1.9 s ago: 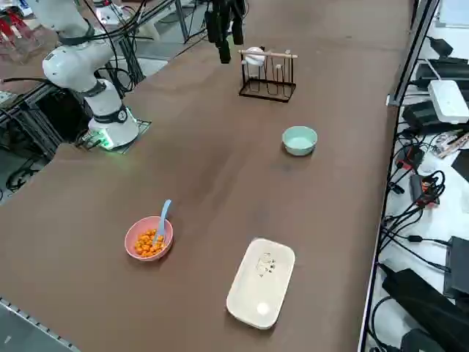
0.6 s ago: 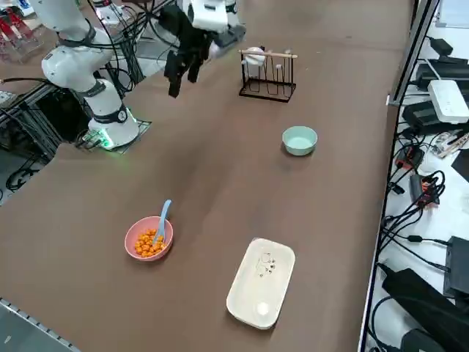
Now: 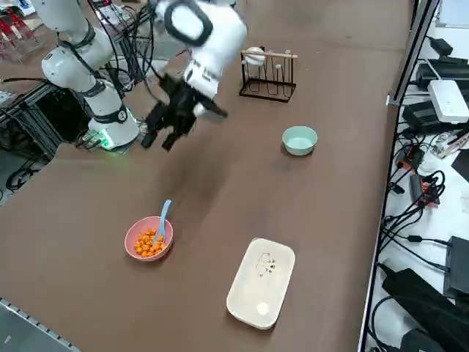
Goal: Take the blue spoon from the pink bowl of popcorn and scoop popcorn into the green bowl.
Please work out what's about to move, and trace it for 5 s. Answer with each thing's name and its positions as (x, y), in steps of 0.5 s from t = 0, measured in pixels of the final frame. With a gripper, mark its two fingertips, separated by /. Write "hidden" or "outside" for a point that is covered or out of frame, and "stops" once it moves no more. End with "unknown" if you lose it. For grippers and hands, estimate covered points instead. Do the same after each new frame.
gripper: (144, 147)/(165, 150) (152, 180)/(171, 188) (157, 195)/(174, 203) (158, 199)/(173, 207) (158, 204)/(169, 210) (159, 207)/(167, 211) (160, 209)/(164, 211) (160, 210)/(162, 211) (159, 209)/(161, 210) (158, 206)/(159, 207) (158, 202)/(160, 203)

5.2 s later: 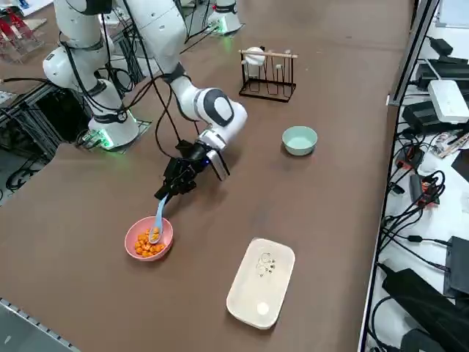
blue plastic spoon: (158, 220) (186, 195) (214, 170) (247, 144) (274, 120) (293, 105) (302, 110) (301, 111) (295, 110) (280, 119) (238, 157)
small portion of orange popcorn: (155, 235) (183, 209) (212, 183) (246, 158) (275, 133) (295, 117) (305, 121) (303, 129) (297, 138) (292, 145) (292, 145)
gripper: (159, 199)/(160, 201) (170, 186)/(171, 188) (209, 149)/(210, 152) (248, 120)/(248, 123) (271, 99)/(272, 101) (288, 84)/(288, 87) (297, 90)/(297, 92) (291, 100)/(292, 101) (290, 97)/(291, 97) (276, 97)/(277, 98) (236, 124)/(238, 125)

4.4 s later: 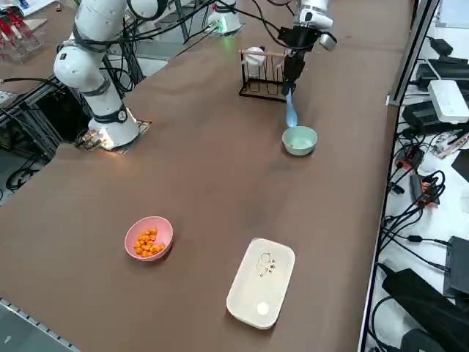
blue plastic spoon: (291, 110) (249, 147) (207, 185) (188, 202) (176, 212) (164, 221) (165, 225) stops
gripper: (284, 95)/(285, 95) (246, 114)/(248, 115) (212, 160)/(214, 162) (163, 191)/(165, 192) (146, 208)/(152, 209) (149, 199)/(169, 201) (156, 189)/(179, 188) (170, 158)/(195, 151) (206, 104)/(227, 86) (226, 60)/(244, 42) (220, 61)/(235, 44)

